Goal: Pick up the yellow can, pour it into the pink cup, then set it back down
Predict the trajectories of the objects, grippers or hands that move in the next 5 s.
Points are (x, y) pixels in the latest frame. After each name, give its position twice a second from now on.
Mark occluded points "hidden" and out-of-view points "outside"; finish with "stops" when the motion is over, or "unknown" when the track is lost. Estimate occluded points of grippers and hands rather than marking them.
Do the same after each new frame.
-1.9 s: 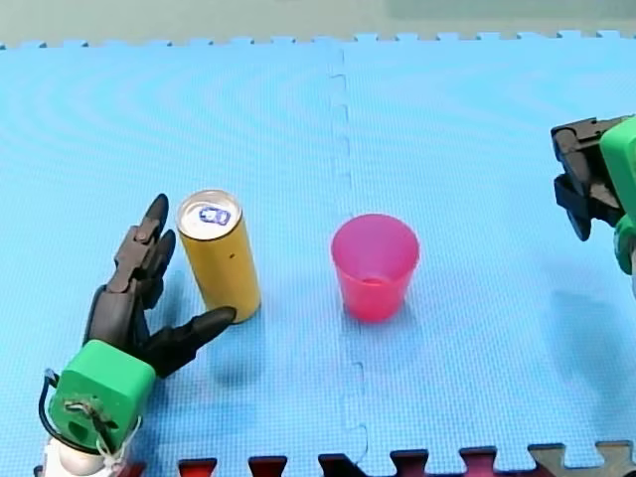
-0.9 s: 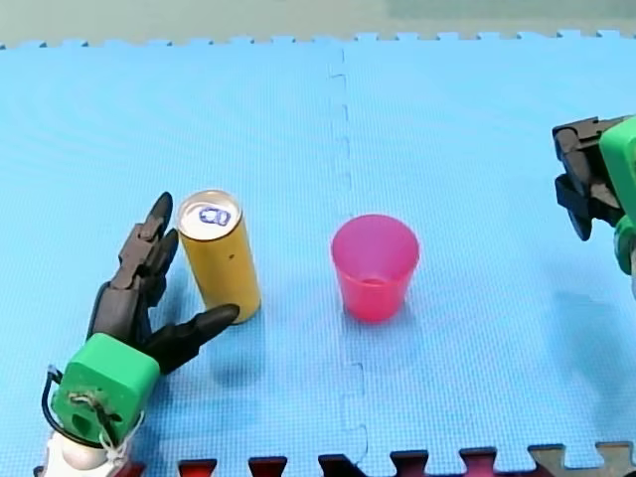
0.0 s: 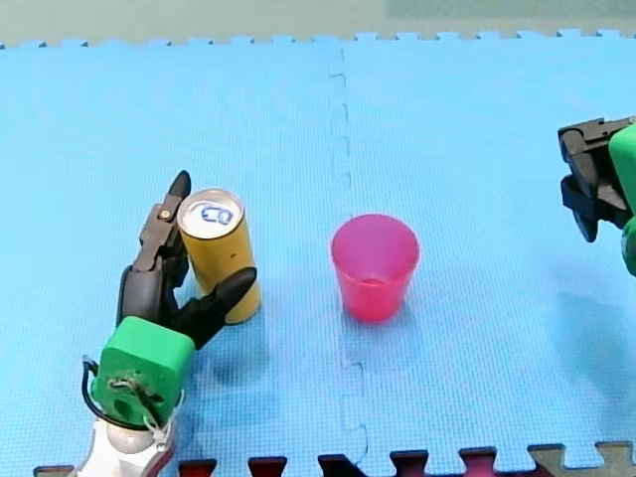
yellow can: (222, 259) (223, 258) (224, 257) (222, 256) (219, 248) (219, 246) (218, 239) (205, 224) (216, 210) (222, 197) (234, 187)
robot's left hand: (222, 233) (227, 227) (227, 226) (223, 226) (231, 230) (241, 237) (240, 228) (228, 213) (235, 197) (238, 189) (248, 182)
robot's right hand: (562, 205) (562, 205) (562, 205) (560, 208) (560, 215) (559, 215) (559, 213) (556, 210) (551, 212) (545, 215) (540, 219)

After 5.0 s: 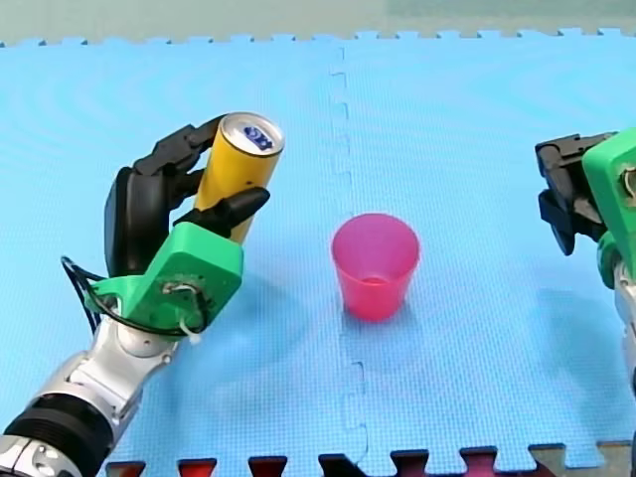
yellow can: (235, 186) (266, 171) (276, 164) (284, 153) (291, 148) (301, 150) (308, 152) (302, 153) (295, 153) (286, 153) (281, 150)
robot's left hand: (250, 180) (283, 165) (298, 160) (303, 157) (307, 155) (318, 155) (324, 162) (317, 161) (305, 166) (295, 167) (292, 164)
robot's right hand: (540, 219) (532, 217) (529, 217) (530, 220) (529, 221) (530, 221) (528, 224) stops

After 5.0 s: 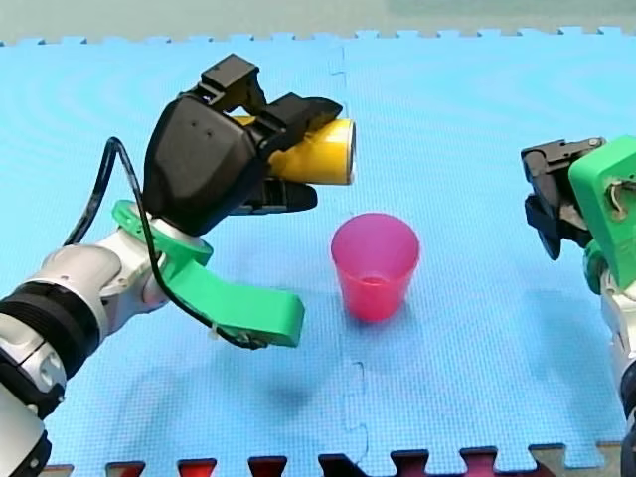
yellow can: (281, 150) (285, 145) (274, 143) (253, 156) (233, 182) (221, 206) (213, 230) (204, 246) (206, 250) (192, 239) (182, 229)
robot's left hand: (292, 164) (293, 162) (289, 152) (273, 155) (251, 172) (233, 191) (227, 216) (214, 231) (218, 236) (212, 227) (193, 210)
robot's right hand: (525, 225) (528, 226) (537, 222) (539, 220) (541, 220) (542, 222) (545, 225) (548, 224) (555, 223) (561, 220) (568, 219)

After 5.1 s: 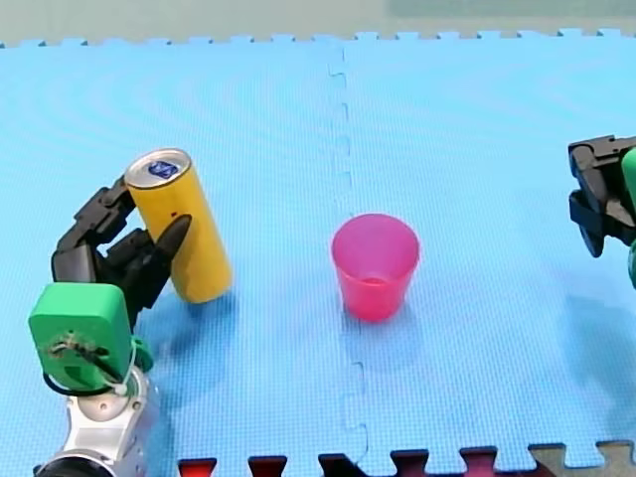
yellow can: (181, 228) (194, 233) (206, 242) (204, 243) (203, 243) (203, 245) (203, 250) (207, 259) (210, 261) stops
robot's left hand: (196, 210) (207, 215) (217, 226) (216, 229) (214, 227) (215, 227) (220, 232) (224, 243) (227, 244) (233, 246) (208, 237)
robot's right hand: (571, 218) (574, 216) (575, 216) (575, 215) (578, 215) (581, 215) (583, 217) stops

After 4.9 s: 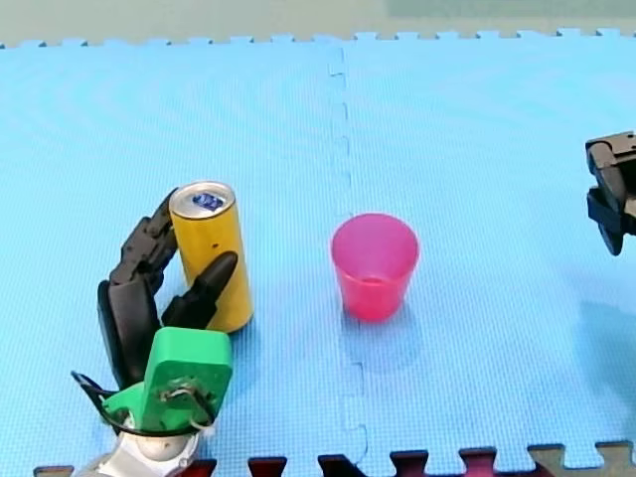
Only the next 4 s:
yellow can: (214, 259) (213, 262) (214, 266) (215, 275) stops
robot's left hand: (212, 238) (205, 234) (208, 230) (208, 236) (199, 244) (187, 257) (186, 264) (176, 263) (174, 272)
robot's right hand: (588, 218) (585, 214) (581, 208) (573, 207) (567, 210) (566, 211) (565, 210) (551, 209) (548, 208)

